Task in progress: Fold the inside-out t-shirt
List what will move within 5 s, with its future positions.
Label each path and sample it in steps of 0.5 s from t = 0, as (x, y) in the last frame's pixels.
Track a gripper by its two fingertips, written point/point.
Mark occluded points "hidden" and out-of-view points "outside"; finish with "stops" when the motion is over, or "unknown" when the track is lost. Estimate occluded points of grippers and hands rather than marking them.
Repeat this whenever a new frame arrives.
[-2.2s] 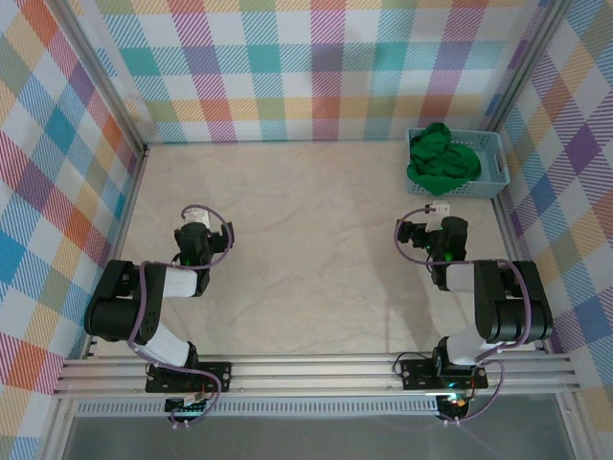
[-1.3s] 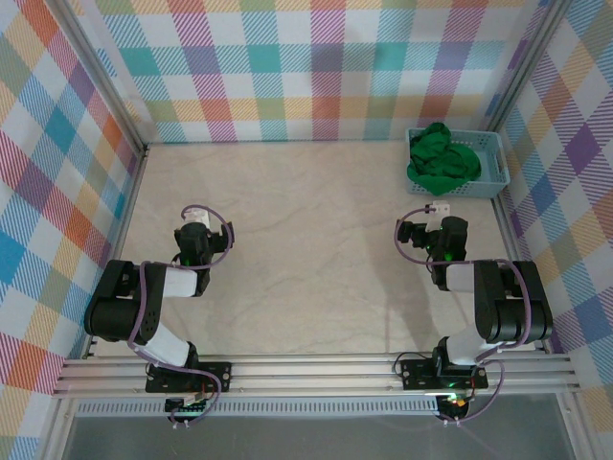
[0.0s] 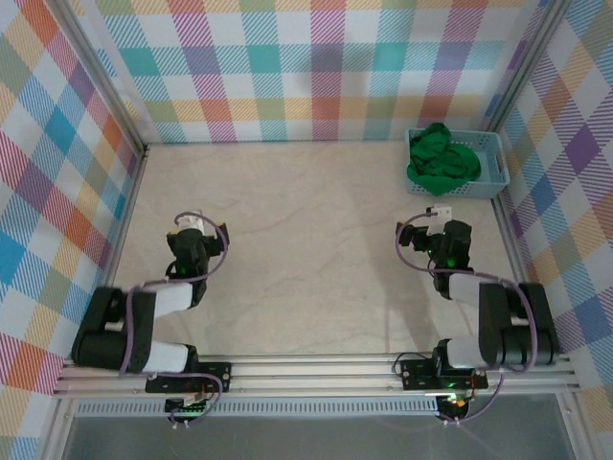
green t-shirt: (442, 161) (442, 161) (442, 161) (442, 161) (440, 159) (438, 157) (438, 150) (426, 140) (400, 147) (337, 227) (333, 275)
robot's left gripper: (184, 230)/(218, 224) (154, 219)/(183, 194) (191, 237)/(221, 220) (224, 237)/(255, 232) (225, 235)/(256, 231) (221, 233)/(253, 229) (220, 237)/(251, 232) (218, 242)/(249, 236) (219, 244)/(249, 237) (214, 251)/(244, 241) (259, 257)/(289, 251)
robot's right gripper: (402, 221)/(434, 218) (433, 171)/(466, 182) (426, 149)/(456, 163) (431, 152)/(458, 164) (425, 162)/(450, 175) (431, 167)/(434, 169) (443, 133)/(445, 134) (437, 127)/(440, 129) (400, 127)/(403, 128) (331, 225)/(338, 224) (348, 250)/(374, 249)

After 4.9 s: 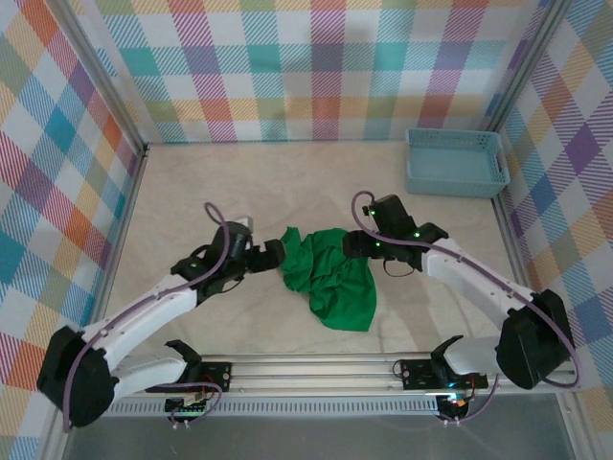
green t-shirt: (333, 275) (334, 275) (325, 255) (308, 221) (324, 252) (331, 253) (346, 252) (344, 255) (341, 258) (340, 246) (308, 247)
robot's left gripper: (250, 256)/(279, 249) (288, 262)/(307, 258) (287, 250)/(287, 250) (230, 209)/(230, 209) (237, 234)/(238, 234) (262, 230)/(262, 229) (326, 239)/(341, 241) (243, 259)/(270, 249) (272, 267)/(292, 259) (288, 250)/(288, 249) (215, 162)/(215, 162)
robot's right gripper: (347, 247)/(372, 245) (346, 270)/(368, 272) (366, 268)/(366, 268) (394, 208)/(395, 208) (391, 229)/(393, 229) (362, 239)/(384, 237) (390, 223)/(418, 228) (351, 247)/(377, 245) (338, 270)/(357, 267) (357, 254)/(358, 254) (397, 194)/(398, 194)

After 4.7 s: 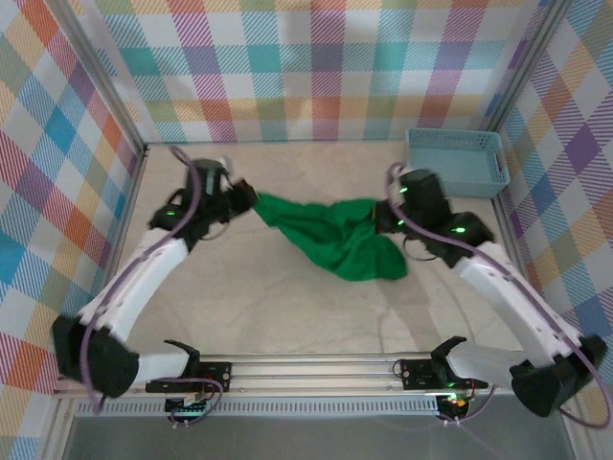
green t-shirt: (340, 237) (287, 254) (296, 269) (298, 268) (289, 259) (303, 264) (313, 267) (313, 267) (313, 267) (313, 267) (314, 254)
robot's left gripper: (255, 195)/(256, 195) (246, 216)/(246, 216) (259, 288)/(259, 288) (254, 285)/(254, 285) (234, 239)/(234, 239) (238, 224)/(238, 224) (234, 293)/(252, 286) (241, 279)/(256, 269) (257, 260)/(276, 252) (265, 259)/(272, 257) (249, 227)/(249, 227)
robot's right gripper: (377, 210)/(378, 210) (384, 242)/(387, 242) (373, 270)/(394, 274) (355, 270)/(365, 271) (391, 220)/(392, 221) (419, 236)/(420, 236) (409, 285)/(423, 292) (397, 287)/(413, 295) (392, 289)/(409, 297) (397, 292)/(403, 295) (408, 255)/(409, 256)

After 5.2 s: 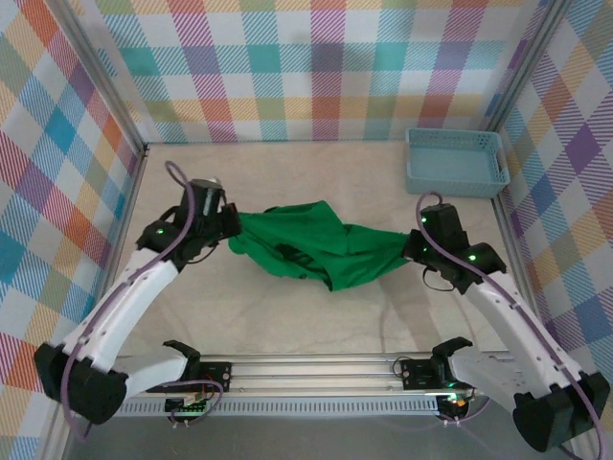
green t-shirt: (315, 245) (306, 251) (306, 265) (306, 265) (305, 251) (297, 218) (289, 244) (289, 237) (294, 248) (300, 262) (303, 261)
robot's left gripper: (231, 217)/(232, 217) (219, 213)/(219, 213) (227, 252)/(244, 247) (237, 259)/(247, 253) (231, 223)/(232, 223) (162, 178)/(162, 178) (131, 188)/(131, 188) (195, 178)/(195, 178) (151, 175)/(151, 175) (153, 175)/(153, 175) (233, 186)/(233, 186)
robot's right gripper: (414, 243)/(415, 243) (421, 233)/(422, 233) (411, 262)/(412, 263) (411, 260)/(412, 260) (421, 232)/(422, 232) (457, 186)/(458, 186) (479, 195)/(479, 195) (405, 185)/(406, 185) (441, 171)/(441, 171) (475, 182)/(476, 182) (405, 184)/(405, 185)

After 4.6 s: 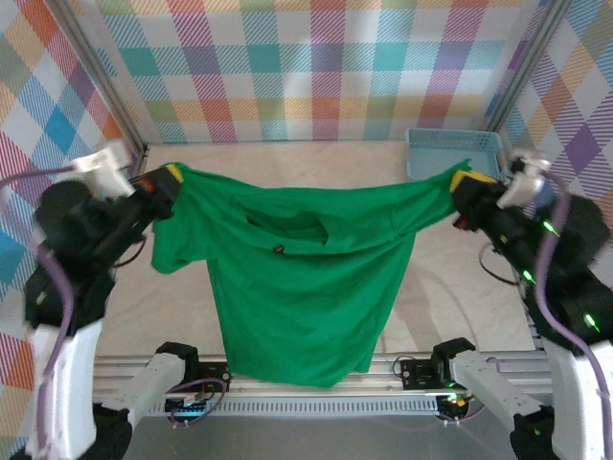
green t-shirt: (301, 265) (304, 260) (307, 254) (309, 250) (309, 250) (310, 250) (310, 250) (311, 249) (313, 246) stops
robot's left gripper: (176, 166)/(177, 166) (236, 184)/(241, 181) (216, 205)/(241, 191) (229, 281)/(257, 270) (241, 283)/(269, 275) (243, 286)/(272, 280) (281, 291)/(311, 307) (294, 285)/(324, 305) (304, 272)/(304, 272) (301, 253)/(301, 253) (299, 248)/(300, 248)
robot's right gripper: (458, 171)/(458, 171) (401, 181)/(404, 183) (371, 192)/(400, 198) (347, 306)/(370, 304) (345, 312)/(356, 313) (350, 301)/(351, 301) (348, 278)/(349, 278) (345, 269)/(346, 269) (348, 261)/(349, 261) (337, 282)/(351, 278) (299, 322)/(312, 307)

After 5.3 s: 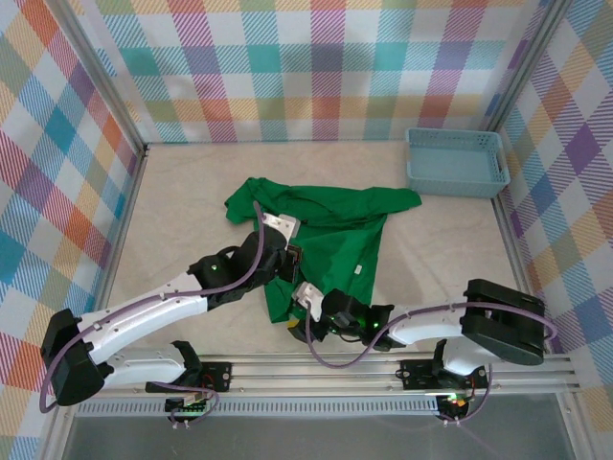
green t-shirt: (318, 245) (319, 245) (320, 245) (322, 249) (325, 238) (320, 223) (306, 224) (294, 238) (291, 252) (293, 261) (298, 265)
robot's left gripper: (296, 249)/(297, 249) (295, 247)/(295, 247) (292, 247)/(292, 247) (305, 238)/(305, 238) (304, 225)/(305, 225) (304, 218)/(304, 218) (290, 196)/(291, 196) (238, 163)/(238, 163) (222, 195)/(223, 195) (235, 239)/(239, 238) (243, 236)/(267, 232)
robot's right gripper: (289, 323)/(300, 305) (289, 309)/(300, 291) (302, 291)/(317, 274) (302, 247)/(323, 236) (309, 229)/(333, 223) (301, 223)/(331, 220) (301, 221)/(321, 219) (313, 251)/(314, 251) (303, 263)/(304, 263) (302, 258)/(302, 258) (296, 259)/(297, 259)

